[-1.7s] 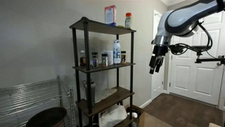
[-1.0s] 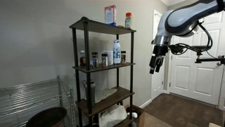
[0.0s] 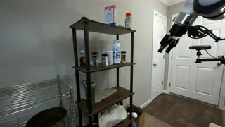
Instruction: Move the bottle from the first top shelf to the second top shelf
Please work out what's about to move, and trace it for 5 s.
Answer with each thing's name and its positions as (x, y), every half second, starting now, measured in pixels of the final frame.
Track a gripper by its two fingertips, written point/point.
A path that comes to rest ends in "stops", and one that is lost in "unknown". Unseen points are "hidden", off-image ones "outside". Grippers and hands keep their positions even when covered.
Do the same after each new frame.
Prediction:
gripper: (167, 52)/(160, 52) (165, 45)/(156, 44) (164, 42)/(155, 39) (164, 42)/(155, 39) (160, 36)/(151, 33) (149, 28)/(140, 24) (144, 23)/(135, 20) (141, 20)/(133, 17) (139, 20)/(131, 17) (135, 19)/(127, 16) (135, 20)/(127, 16)

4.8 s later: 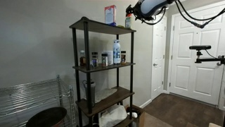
spice bottle with orange-red cap: (128, 20) (128, 20) (128, 20) (128, 20) (128, 20) (127, 20) (127, 20) (127, 20) (127, 20) (127, 14) (127, 12)
gripper: (135, 20)/(127, 16) (135, 20)/(126, 16) (135, 15)/(126, 13) (133, 17)/(124, 16) (130, 23)/(121, 23) (132, 24)/(124, 23) (132, 24)/(123, 23) (131, 26)/(124, 25) (131, 26)/(124, 25) (130, 20)/(123, 18) (131, 17)/(124, 15)

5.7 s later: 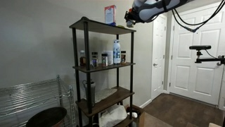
spice bottle with orange-red cap: (130, 18) (136, 22) (134, 25) (132, 28) (133, 32) (135, 36) (135, 39) (134, 39) (133, 41) (132, 45) (127, 46)
gripper: (134, 24)/(127, 22) (140, 28)/(133, 26) (137, 30)/(130, 28) (136, 33)/(128, 32) (137, 37)/(130, 35) (140, 42)/(132, 41) (138, 44)/(131, 43) (138, 44)/(130, 43) (138, 46)/(131, 44) (136, 51)/(128, 49) (132, 50)/(124, 49)

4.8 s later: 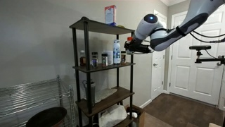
spice bottle with orange-red cap: (130, 46) (123, 46) (121, 51) (118, 55) (119, 57) stops
gripper: (134, 51)/(126, 50) (128, 50)/(120, 49) (123, 57)/(116, 56) (122, 58)/(115, 57) (122, 59)/(115, 57) (123, 60)/(116, 58) (122, 61)/(116, 59) (123, 60)/(115, 58) (123, 59)/(115, 57) (126, 58)/(117, 57) (129, 56)/(120, 55)

